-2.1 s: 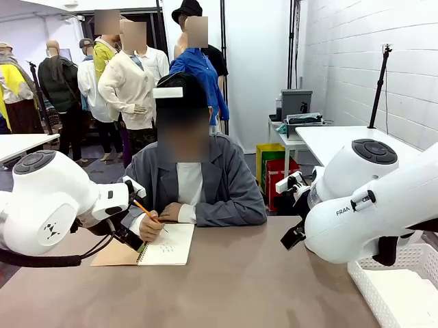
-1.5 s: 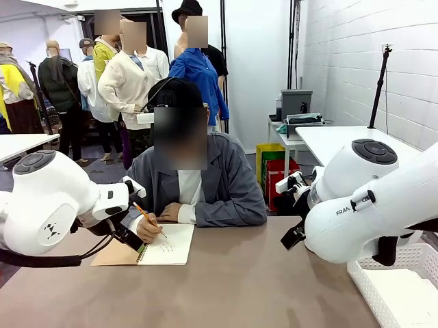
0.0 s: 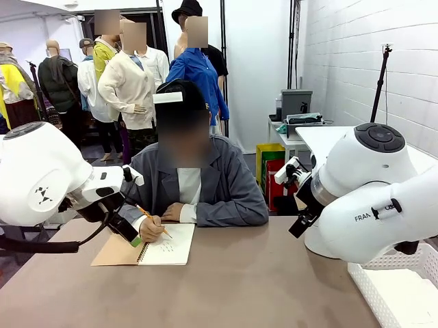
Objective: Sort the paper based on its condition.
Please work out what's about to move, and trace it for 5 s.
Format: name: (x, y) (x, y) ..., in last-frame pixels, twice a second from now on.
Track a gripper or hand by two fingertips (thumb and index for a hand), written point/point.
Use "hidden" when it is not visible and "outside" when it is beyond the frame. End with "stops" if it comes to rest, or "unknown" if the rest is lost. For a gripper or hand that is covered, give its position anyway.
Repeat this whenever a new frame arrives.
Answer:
hand on the left: (159, 224)/(164, 230) (156, 221)/(161, 227) (153, 218)/(159, 224) (154, 217)/(159, 224) (157, 223)/(163, 229) stops
robot's left gripper: (140, 246)/(121, 233) (140, 252)/(121, 238) (136, 254)/(118, 240) (122, 236)/(109, 221) (109, 207)/(97, 192) (107, 200)/(95, 185) (107, 201)/(95, 186) (95, 194)/(86, 182) (77, 158)/(67, 147) (75, 151)/(63, 136) (75, 151)/(63, 136)
robot's right gripper: (314, 213)/(294, 234) (313, 213)/(294, 234) (299, 224)/(280, 246) (279, 215)/(261, 236) (275, 183)/(258, 204) (274, 177)/(257, 198) (274, 177)/(257, 198) (256, 174)/(237, 193) (234, 155)/(212, 173) (250, 133)/(227, 150) (247, 134)/(225, 151)

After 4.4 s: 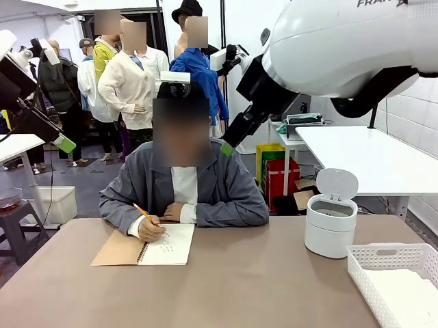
orange pencil: (151, 220) (152, 219) (153, 219) (153, 221) (158, 220) stops
robot's left gripper: (74, 150)/(63, 136) (75, 151)/(63, 136) (76, 157)/(65, 140) (76, 157)/(64, 140) (75, 154)/(62, 137) (75, 154)/(63, 137) (78, 152)/(66, 137) (80, 150)/(68, 137) (82, 154)/(70, 140) stops
robot's right gripper: (248, 134)/(225, 152) (247, 134)/(224, 152) (256, 134)/(234, 150) (260, 131)/(239, 146) (261, 128)/(239, 144) (261, 127)/(239, 143) (261, 126)/(239, 141) (265, 128)/(244, 142) (271, 129)/(249, 142) stops

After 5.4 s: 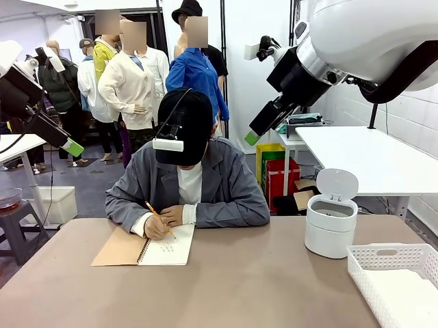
white notebook sheet with pencil marks: (168, 244) (168, 244) (168, 244) (168, 244) (168, 244) (168, 244) (168, 244) (168, 244) (169, 240) (173, 235) (175, 235)
orange pencil: (161, 220) (160, 220) (159, 220) (159, 220) (157, 220) (157, 221) (109, 235) (115, 234) (128, 242) (134, 243) (143, 232)
hand on the left: (166, 224)/(169, 230) (165, 223)/(168, 230) (164, 223)/(167, 230) (165, 223)/(167, 230) (163, 223)/(166, 229) (164, 224)/(166, 231) (124, 238)/(115, 241) (122, 238)/(118, 243) (132, 243)/(127, 259) (138, 243)/(133, 263) (149, 233)/(148, 248)
hand on the right: (163, 212)/(159, 217) (163, 212)/(159, 217) (163, 212)/(159, 217) (162, 212)/(158, 217) (161, 211)/(157, 217) (160, 210)/(155, 216) (178, 231)/(173, 241) (170, 248)/(164, 261) (179, 244)/(174, 252) (190, 239)/(185, 244) (191, 236)/(187, 241)

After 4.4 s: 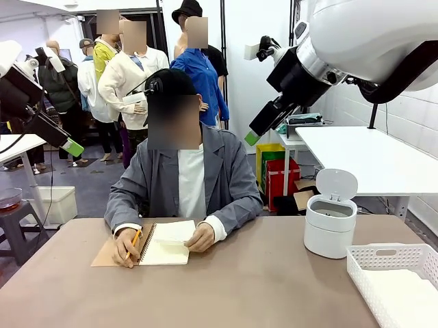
white notebook sheet with pencil marks: (172, 235) (175, 235) (177, 235) (155, 219) (178, 204) (210, 196) (224, 193) (238, 190) (243, 192) stops
orange pencil: (133, 245) (141, 234) (150, 224) (137, 218) (124, 217) (128, 220) (138, 223) (149, 227) (153, 229) stops
hand on the left: (136, 245)/(130, 266) (147, 235)/(145, 251) (158, 225)/(161, 237) (143, 219)/(152, 226) (130, 218)/(132, 224) (133, 221)/(132, 228) (142, 224)/(146, 232) (152, 228)/(159, 236) stops
hand on the right: (190, 239)/(185, 245) (191, 236)/(187, 241) (193, 234)/(189, 238) (181, 215)/(168, 226) (194, 206)/(184, 216) (213, 204)/(208, 210) (221, 200)/(215, 206) (229, 195)/(223, 201) (232, 198)/(226, 203) stops
robot's right gripper: (270, 128)/(248, 142) (270, 128)/(248, 142) (270, 128)/(248, 142) (270, 128)/(248, 142) (270, 128)/(248, 142) (270, 128)/(248, 142) (270, 128)/(248, 142) (270, 128)/(248, 142) (278, 119)/(255, 117) (295, 132)/(272, 114) (299, 144)/(276, 127)

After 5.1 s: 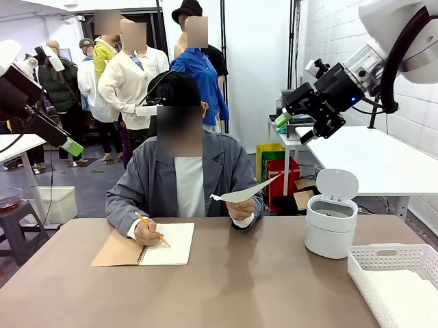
white notebook sheet with pencil marks: (244, 192) (245, 191) (246, 190) (246, 190) (246, 189) (247, 189) (248, 189) (248, 187) (249, 186) (250, 185) (251, 183)
hand on the left: (154, 230)/(162, 236) (156, 230)/(163, 235) (157, 228)/(164, 234) (157, 227)/(164, 232) (158, 226)/(164, 231) (159, 225)/(165, 230) (160, 223)/(165, 228) (158, 224)/(164, 230) stops
robot's right gripper: (300, 144)/(277, 126) (298, 151)/(274, 132) (291, 163)/(267, 141) (285, 180)/(260, 156) (273, 190)/(250, 165) (262, 200)/(240, 174) (260, 199)/(239, 172) (253, 196)/(241, 181) (246, 190)/(245, 188) (246, 189)/(246, 189) (249, 185)/(249, 185)

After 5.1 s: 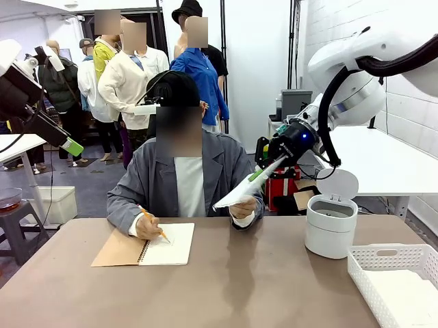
white notebook sheet with pencil marks: (251, 183) (279, 188) (330, 197) (361, 203) (382, 225) (378, 221) (395, 241) (403, 255) (406, 269) (409, 280) (411, 286)
orange pencil: (155, 224) (155, 224) (155, 221) (157, 225) (166, 220) (158, 221) (157, 227) (158, 229) (157, 230) (155, 231) (158, 229)
hand on the left: (156, 223)/(162, 231) (157, 223)/(162, 231) (158, 221)/(161, 227) (159, 225)/(164, 232) (169, 219)/(173, 226) (160, 221)/(165, 228) (158, 226)/(164, 234) (160, 227)/(166, 235) (159, 229)/(164, 237) (157, 229)/(161, 238) (160, 228)/(165, 235)
hand on the right: (236, 198)/(231, 204) (218, 208)/(224, 211) (188, 231)/(183, 238) (184, 239)/(178, 247) stops
robot's right gripper: (250, 184)/(250, 183) (271, 181)/(271, 181) (323, 190)/(322, 190) (353, 192)/(353, 192) (370, 214)/(370, 214) (370, 211)/(369, 210) (390, 231)/(390, 231) (395, 246)/(395, 246) (400, 266)/(400, 266) (400, 273)/(399, 272) (423, 275)/(403, 270)

